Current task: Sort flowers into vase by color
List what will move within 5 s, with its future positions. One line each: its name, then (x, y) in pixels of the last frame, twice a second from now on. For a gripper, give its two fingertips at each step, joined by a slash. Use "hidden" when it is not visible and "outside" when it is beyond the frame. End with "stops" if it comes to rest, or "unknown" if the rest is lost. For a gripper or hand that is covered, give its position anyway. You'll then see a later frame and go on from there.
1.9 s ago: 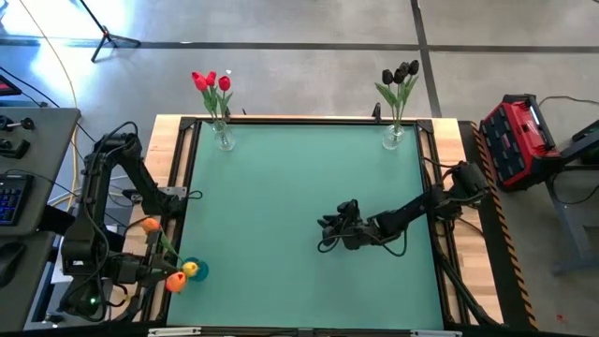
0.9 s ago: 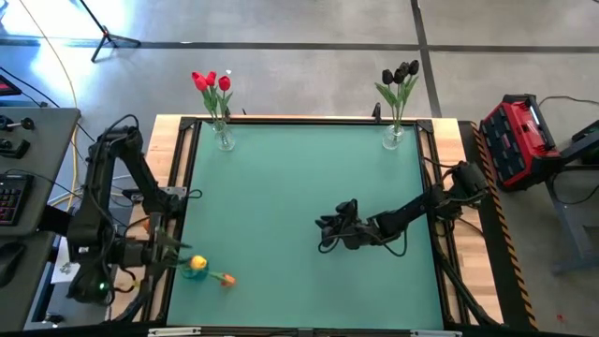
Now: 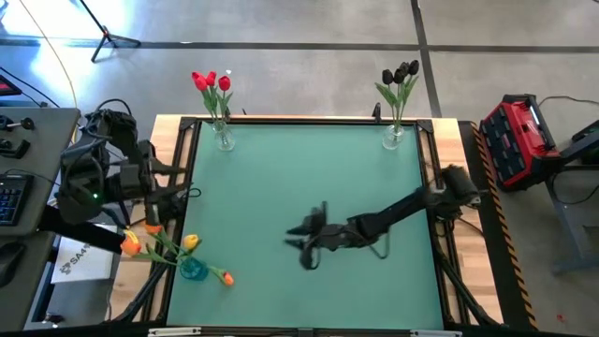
orange tulip: (215, 272) (215, 272) (215, 272) (215, 272) (217, 274) (253, 250) (267, 235) (279, 229) (283, 219) (281, 212) (278, 207)
yellow tulip: (188, 249) (188, 249) (188, 249) (189, 247) (191, 246) (196, 248) (205, 243) (200, 241) (192, 246) stops
robot's left gripper: (192, 172)/(194, 183) (190, 224)/(185, 234) (194, 230)/(190, 240) (199, 232)/(196, 242) (205, 233)/(202, 242) (211, 236)/(208, 246) (224, 229)/(224, 238) (230, 223)/(229, 234) (228, 220)/(227, 234) (242, 213)/(243, 226) (249, 204)/(252, 216)
robot's right gripper: (285, 238)/(288, 231) (227, 277)/(226, 265) (214, 276)/(214, 261) (215, 273)/(214, 264) (216, 273)/(216, 272) (249, 252)/(249, 252) (272, 233)/(272, 233) (290, 222)/(290, 222) (290, 221)/(290, 221) (282, 206)/(282, 206) (277, 199)/(277, 199)

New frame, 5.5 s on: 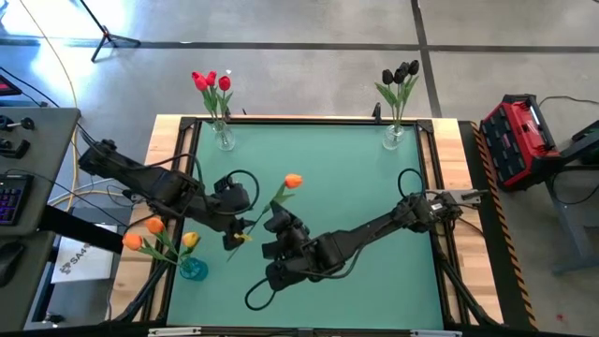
orange tulip: (274, 202) (272, 205) (270, 206) (269, 206) (246, 193) (208, 202) (186, 225) (177, 244) (168, 259) (166, 280) (168, 285)
robot's left gripper: (252, 209)/(254, 222) (258, 213)/(260, 227) (259, 210)/(260, 217) (257, 214)/(257, 214) (248, 195)/(248, 195) (209, 205)/(209, 205) (197, 229)/(197, 229) (185, 227)/(185, 227) (178, 247)/(178, 247) (174, 295)/(174, 295) (191, 282)/(191, 282)
robot's right gripper: (273, 203)/(273, 203) (273, 203)/(273, 203) (272, 205)/(272, 205) (271, 207)/(271, 206) (281, 215)/(287, 206) (292, 232)/(299, 223) (294, 233)/(301, 224) (293, 228)/(299, 219) (293, 230)/(300, 221) stops

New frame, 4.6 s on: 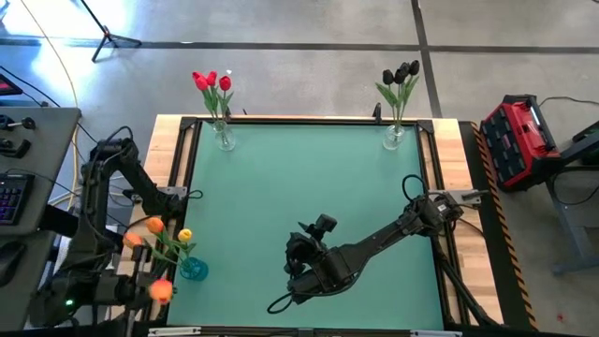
orange tulip: (167, 285) (168, 285) (176, 281) (186, 276) (193, 272) stops
robot's left gripper: (177, 297)/(177, 297) (184, 283)/(184, 283) (180, 275)/(180, 275) (187, 275)/(187, 275) (193, 268)/(190, 280) (184, 271)/(179, 286) (180, 243)/(176, 260) (203, 213)/(201, 224) (225, 208)/(225, 215) (237, 203)/(237, 204) (251, 206)/(251, 206)
robot's right gripper: (292, 232)/(299, 223) (292, 233)/(299, 224) (292, 233)/(299, 224) (292, 233)/(299, 224) (292, 233)/(299, 224) (291, 236)/(298, 228) (281, 251)/(286, 242) (255, 266)/(258, 256) (249, 265)/(252, 253) (276, 256)/(276, 253) (267, 265)/(267, 265)

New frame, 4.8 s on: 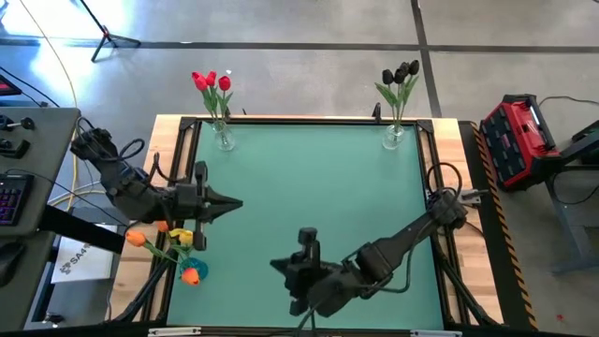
robot's left gripper: (243, 202)/(243, 202) (255, 207)/(255, 207) (262, 199)/(262, 199) (261, 188)/(261, 188) (262, 186)/(262, 186) (256, 181)/(256, 181) (252, 178)/(252, 178) (255, 165)/(255, 165) (254, 180)/(254, 180) (252, 183)/(252, 183) (236, 179)/(236, 179)
robot's right gripper: (272, 262)/(272, 262) (269, 245)/(269, 245) (268, 206)/(268, 206) (280, 171)/(280, 171) (320, 157)/(320, 157) (358, 155)/(358, 155) (330, 174)/(330, 174) (337, 185)/(337, 185) (342, 204)/(342, 204) (339, 207)/(339, 207) (349, 192)/(349, 192)

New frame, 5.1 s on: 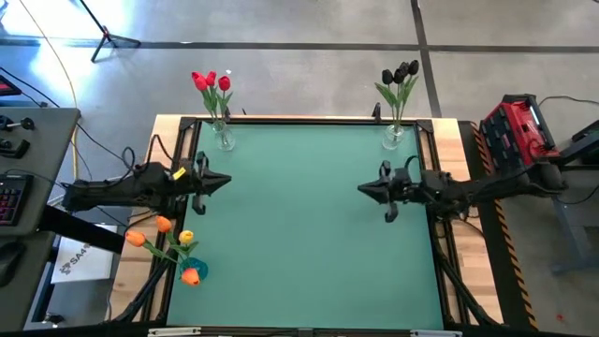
robot's left gripper: (232, 179)/(232, 179) (227, 179)/(227, 179) (228, 179)/(228, 179) (229, 179)/(229, 179) (234, 184)/(234, 184) (233, 183)/(233, 183) (231, 183)/(231, 183) (234, 190)/(234, 190) stops
robot's right gripper: (357, 188)/(357, 188) (374, 187)/(374, 187) (382, 186)/(382, 186) (381, 183)/(381, 183) (381, 186)/(381, 186) (380, 188)/(380, 188) (380, 181)/(380, 181) (380, 184)/(380, 184) (380, 190)/(380, 190) (376, 201)/(376, 201) (376, 208)/(376, 208)

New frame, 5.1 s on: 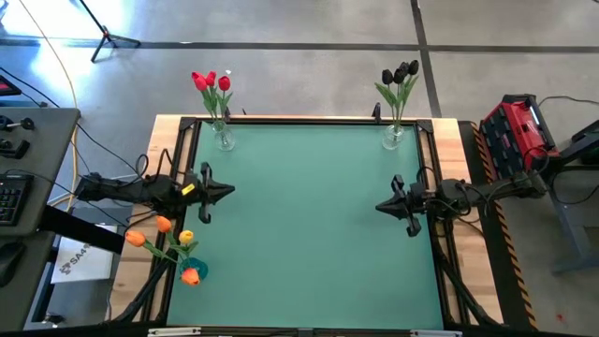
robot's right gripper: (376, 208)/(376, 208) (376, 208)/(376, 208) (377, 207)/(377, 207) (388, 218)/(388, 218) (384, 206)/(384, 206) stops

